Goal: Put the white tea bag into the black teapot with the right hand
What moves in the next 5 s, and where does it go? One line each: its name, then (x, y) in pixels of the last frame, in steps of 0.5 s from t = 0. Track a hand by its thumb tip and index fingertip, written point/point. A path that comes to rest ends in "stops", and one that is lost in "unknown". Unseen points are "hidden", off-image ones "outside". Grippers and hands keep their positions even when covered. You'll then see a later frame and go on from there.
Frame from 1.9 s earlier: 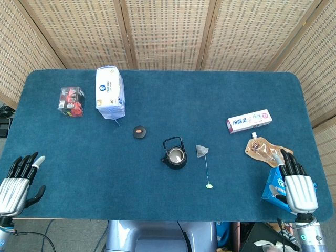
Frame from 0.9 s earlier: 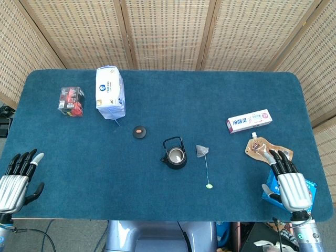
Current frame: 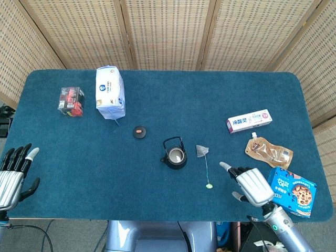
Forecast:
right robot hand: (233, 193)/(220, 163) (224, 192)/(213, 172) (213, 194)/(207, 178) (208, 191)/(207, 180) (209, 189)/(207, 181) (209, 190)/(208, 182) (210, 190)/(209, 183) (211, 190)/(210, 184) (210, 190)/(209, 183) (208, 187)/(208, 183) (207, 185)/(207, 182)

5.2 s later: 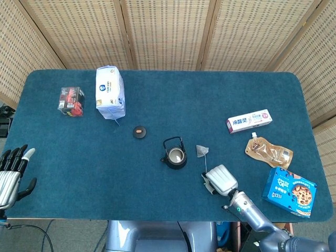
white tea bag: (202, 152) (202, 152) (202, 152) (201, 153) (197, 160) (190, 164) (186, 158) (182, 150) (180, 156) stops
left robot hand: (35, 178)/(34, 149) (35, 178)/(34, 149) (38, 179)/(37, 150) (40, 180)/(40, 151) (41, 181)/(42, 152) stops
right robot hand: (206, 184)/(207, 182) (206, 182)/(207, 180) (208, 174)/(209, 172) (208, 165)/(209, 162) (204, 155)/(205, 153) (198, 149)/(200, 146) (192, 143)/(193, 141) (189, 144)/(190, 142) (188, 145)/(189, 143) (190, 152)/(190, 150) (189, 164)/(189, 162)

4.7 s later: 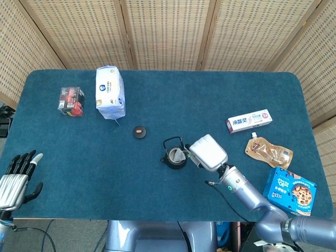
right robot hand: (191, 156)/(191, 154) (187, 169)/(188, 167) (181, 178)/(183, 165) (183, 172)/(182, 160) (185, 167)/(178, 151) (183, 170)/(178, 156) (181, 171)/(178, 159) (180, 169)/(177, 156) (187, 164)/(182, 146) (209, 155)/(206, 133) (231, 158)/(234, 133)

